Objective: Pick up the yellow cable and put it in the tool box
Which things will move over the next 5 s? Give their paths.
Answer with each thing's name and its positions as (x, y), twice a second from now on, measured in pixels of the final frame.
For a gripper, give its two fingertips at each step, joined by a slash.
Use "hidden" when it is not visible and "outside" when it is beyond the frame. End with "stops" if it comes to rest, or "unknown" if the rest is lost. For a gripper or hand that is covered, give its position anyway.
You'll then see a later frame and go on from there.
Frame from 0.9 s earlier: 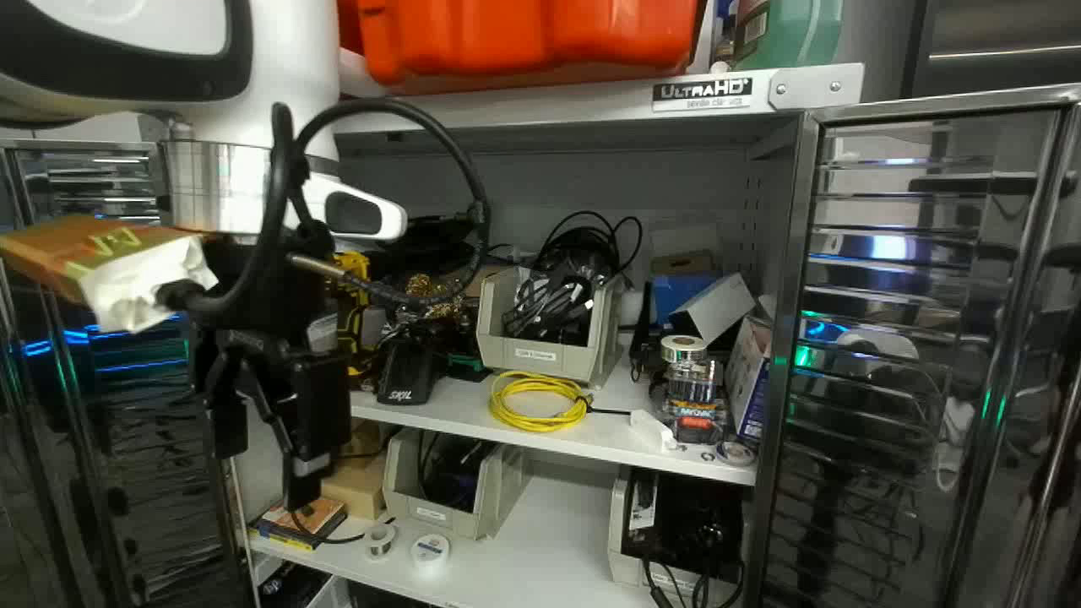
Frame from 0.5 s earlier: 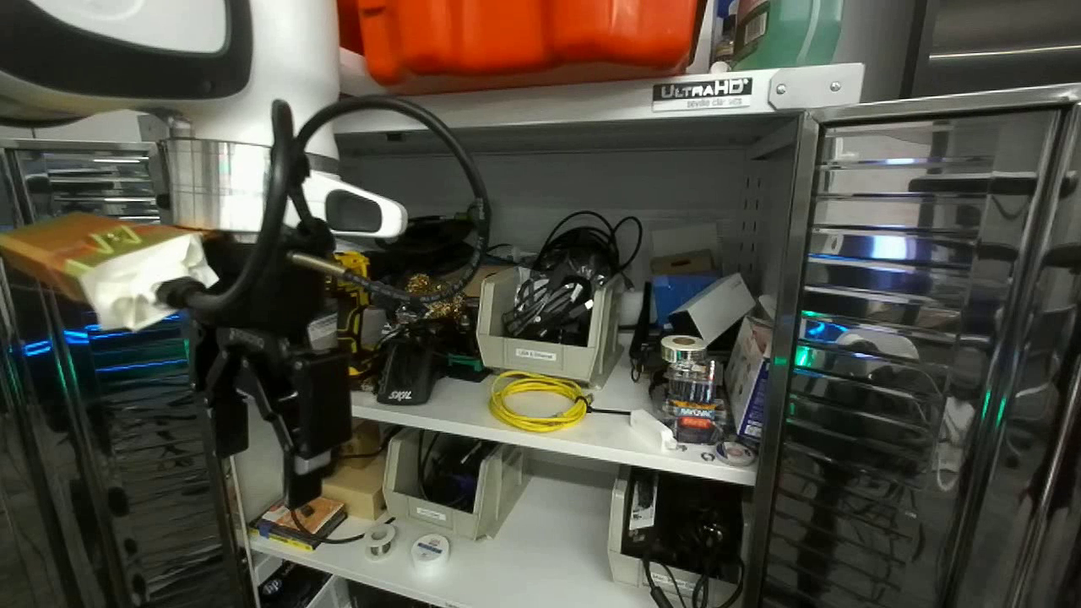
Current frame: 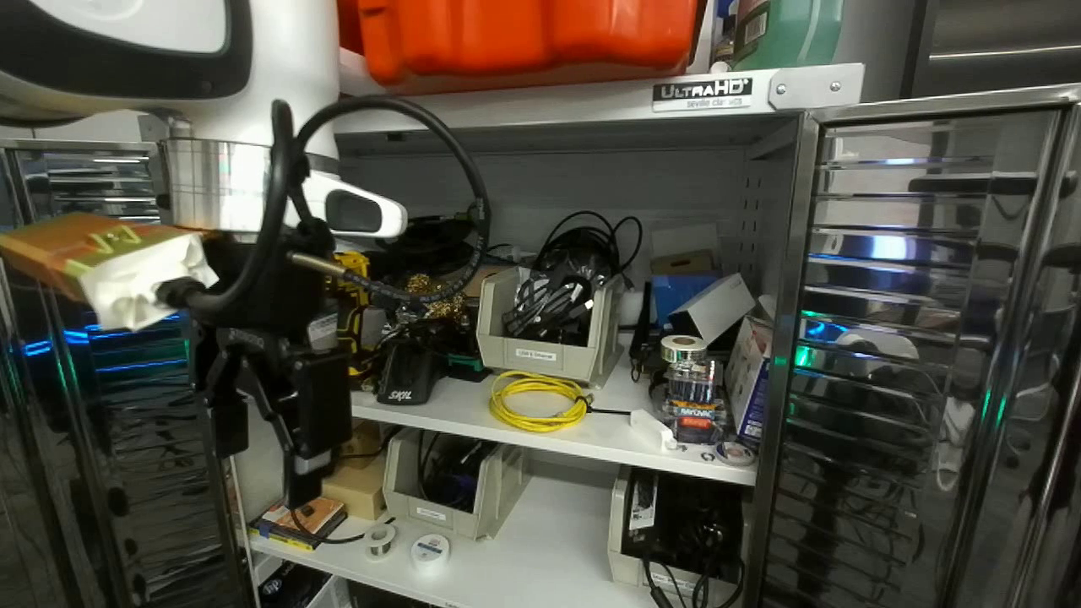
coiled yellow cable: (539, 402) (539, 402) (539, 402) (539, 402) (539, 402) (539, 402) (539, 402) (539, 406) (520, 414) (489, 440) (491, 404)
gripper: (306, 498)/(238, 454) (330, 515)/(262, 471) (434, 569)/(365, 522) (540, 524)/(481, 482) (594, 458)/(542, 422) (587, 430)/(541, 399) (580, 428)/(537, 399) (578, 438)/(548, 419) (564, 435)/(556, 430) (543, 458)/(534, 452) (540, 431)/(530, 425)

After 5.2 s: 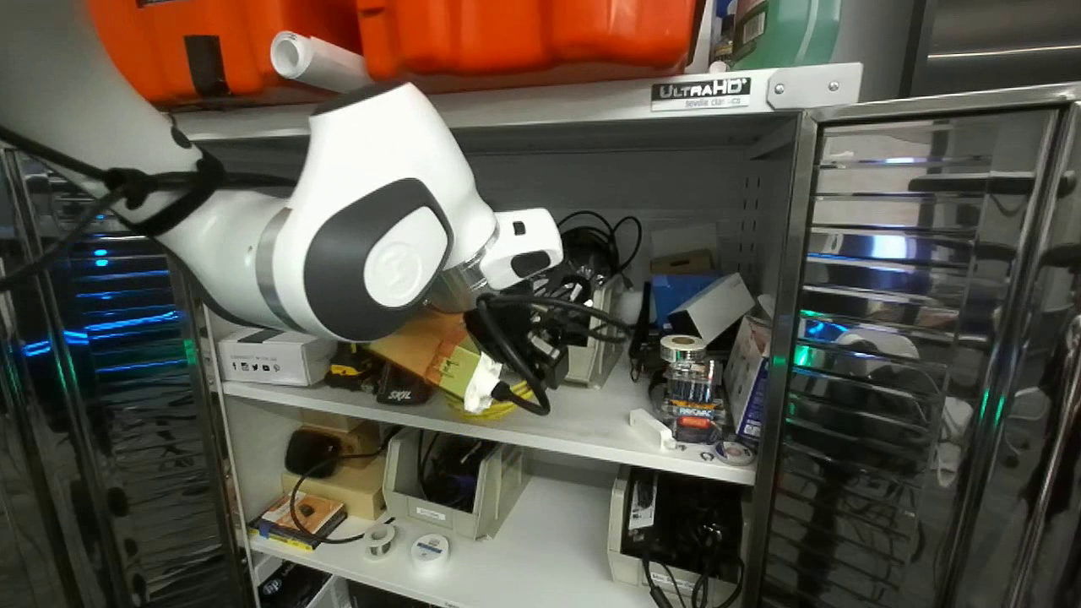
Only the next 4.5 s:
coiled yellow cable: (495, 383) (527, 310) (544, 287) (561, 271) (545, 281) (544, 288) (539, 301) stops
gripper: (547, 388)/(537, 384) (571, 320)/(561, 317) (576, 297)/(568, 294) (606, 280)/(597, 277) (573, 276)/(565, 274) (578, 285)/(569, 283) (593, 292)/(560, 291) (584, 300)/(538, 299) (549, 360)/(497, 354) (465, 475)/(404, 457)

